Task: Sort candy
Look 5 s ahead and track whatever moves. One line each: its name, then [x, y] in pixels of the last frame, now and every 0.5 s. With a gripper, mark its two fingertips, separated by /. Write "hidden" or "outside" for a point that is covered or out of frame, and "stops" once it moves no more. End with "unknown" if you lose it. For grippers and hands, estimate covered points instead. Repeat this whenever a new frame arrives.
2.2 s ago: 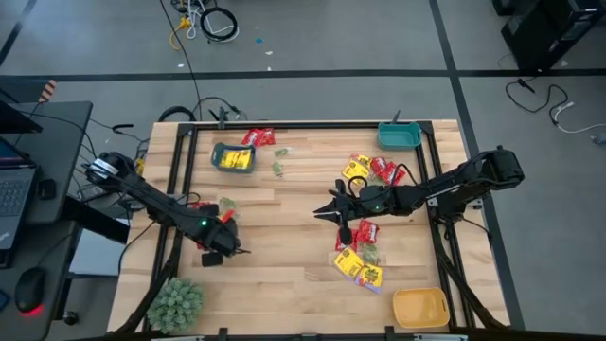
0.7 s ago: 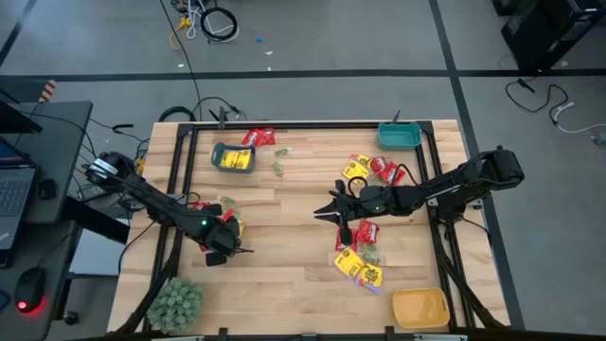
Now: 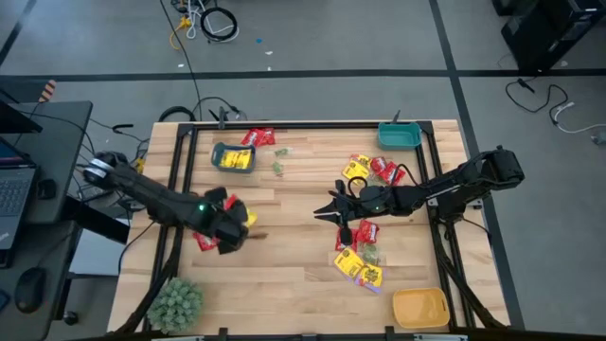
yellow candy packet: [244, 217] [242, 163] [241, 157] [240, 158] [240, 158] [241, 159] [244, 162] [246, 166] [246, 167] stops
dark blue container: [233, 158] [233, 158] [233, 158] [234, 159] [233, 158] [234, 159] [237, 162] [240, 166] stops
robot's left gripper: [232, 217]/[232, 217] [227, 175]/[227, 175] [225, 160]/[225, 160] [225, 165]/[227, 170] [233, 159]/[234, 162] [233, 160]/[233, 160] [241, 167]/[241, 167] [250, 172]/[250, 172] [259, 157]/[259, 157] [266, 163]/[266, 163] [266, 163]/[266, 163]
robot's right gripper: [315, 217]/[314, 214] [315, 217]/[314, 214] [315, 217]/[315, 214] [315, 217]/[315, 214] [315, 217]/[315, 214] [315, 214]/[315, 214] [315, 214]/[315, 214] [315, 214]/[315, 213] [315, 198]/[316, 196] [342, 182]/[345, 174] [351, 180]/[355, 174]

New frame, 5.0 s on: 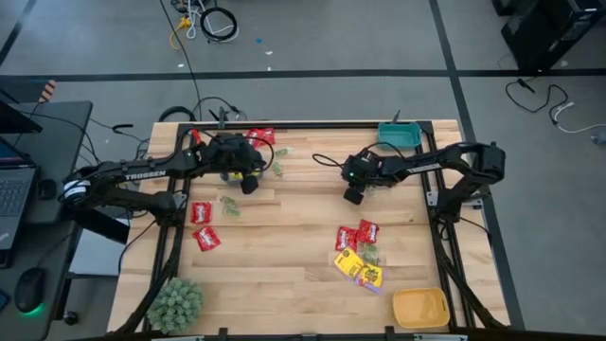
yellow candy packet: hidden hidden hidden [311, 193] [309, 195] [307, 196] [277, 176] [253, 167] [249, 166] stops
robot's left gripper: [266, 163]/[266, 163] [269, 163]/[269, 163] [277, 169]/[276, 172] [293, 180]/[292, 191] [304, 191]/[301, 202] [302, 196]/[302, 197] [273, 175]/[273, 175] [235, 165]/[235, 165] [229, 167]/[229, 167] [233, 167]/[239, 175] [233, 171]/[234, 173]
robot's right gripper: [351, 181]/[355, 174] [353, 177]/[354, 177] [325, 187]/[325, 187] [314, 201]/[314, 201] [313, 203]/[313, 203] [312, 202]/[312, 202] [324, 184]/[326, 177] stops

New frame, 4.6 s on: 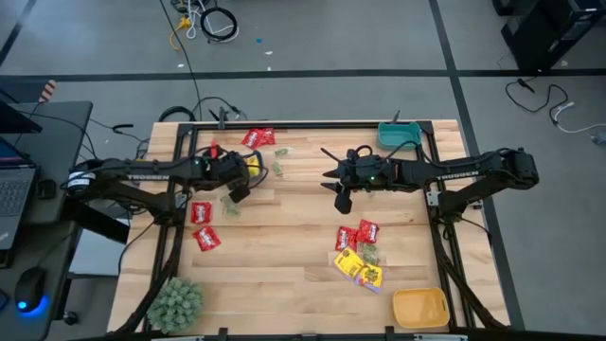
robot's left gripper: [234, 165]/[240, 174] [234, 172]/[234, 172] [237, 171]/[237, 171] [246, 165]/[246, 165] [258, 169]/[258, 169] [260, 174]/[260, 174] [261, 174]/[261, 174] [261, 176]/[261, 176] stops
robot's right gripper: [322, 185]/[323, 177] [323, 186]/[324, 182] [328, 180]/[329, 179] [336, 174]/[336, 172] [351, 174]/[355, 166] [358, 170]/[359, 167] [347, 167]/[347, 167] [362, 170]/[364, 163] [366, 165]/[366, 164] [348, 174]/[348, 174] [347, 180]/[348, 176]

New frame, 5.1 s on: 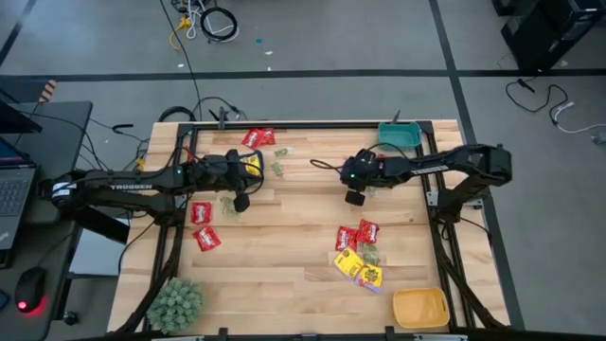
yellow and purple candy packet: [350, 168] [350, 167] [349, 168] [347, 170] [346, 170] [337, 179] [316, 194] [310, 197] [310, 197] [300, 188] [267, 169]
robot's left gripper: [262, 180]/[262, 180] [262, 180]/[262, 180] [262, 179]/[262, 179] [262, 180]/[262, 180] [261, 181]/[261, 181] [264, 181]/[264, 181] [273, 187]/[273, 191] [293, 187]/[292, 198] [300, 190]/[300, 198] [294, 188]/[294, 188] [251, 163]/[251, 163]
robot's right gripper: [349, 180]/[351, 174] [355, 174]/[355, 173] [340, 178]/[340, 178] [348, 186]/[349, 179] [348, 181]/[348, 174] [336, 181]/[336, 181] [314, 193]/[314, 193] [306, 192]/[306, 192] [305, 193]/[305, 193] [306, 187]/[306, 187] [310, 180]/[310, 179]

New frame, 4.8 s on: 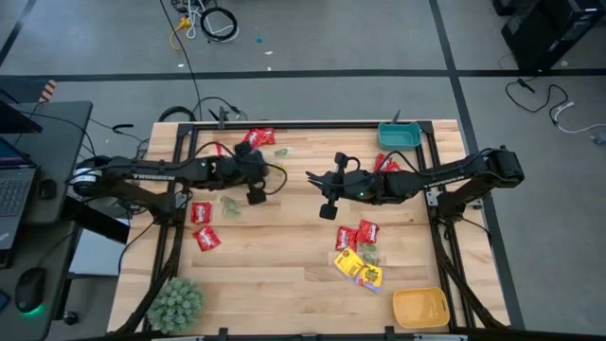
yellow and purple candy packet: [273, 170] [258, 166] [250, 163] stops
robot's left gripper: [267, 169]/[267, 169] [245, 161]/[245, 161] [245, 170]/[245, 171] [240, 167]/[242, 175] [252, 169]/[252, 169] [249, 169]/[249, 169] [252, 163]/[252, 163] [269, 171]/[269, 171] [271, 177]/[271, 177] stops
robot's right gripper: [310, 180]/[310, 180] [310, 179]/[310, 179] [310, 180]/[310, 179] [311, 181]/[312, 180] [315, 183]/[315, 183] [315, 187]/[315, 187] [316, 188]/[316, 188] [340, 240]/[340, 233] [352, 259]/[355, 249] [351, 256]/[353, 251] [350, 249]/[350, 249]

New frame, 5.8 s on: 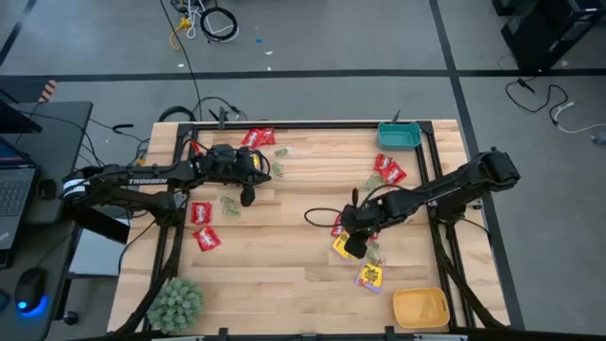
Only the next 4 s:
yellow candy packet: [346, 245] [345, 246] [342, 243] [330, 226] [315, 204] [304, 187] [303, 186] [281, 178] [252, 167]
robot's left gripper: [271, 178]/[271, 178] [270, 180]/[270, 180] [270, 180]/[270, 180] [275, 180]/[275, 180] [280, 181]/[279, 190] [289, 179]/[289, 190] [295, 179]/[297, 188] [282, 172]/[282, 172] [234, 165]/[234, 165]
robot's right gripper: [351, 238]/[352, 235] [350, 245]/[354, 234] [344, 237]/[345, 237] [333, 216]/[333, 216] [310, 186]/[310, 186] [310, 180]/[310, 180] [310, 180]/[310, 180] [311, 177]/[312, 176] [311, 177]/[313, 172]

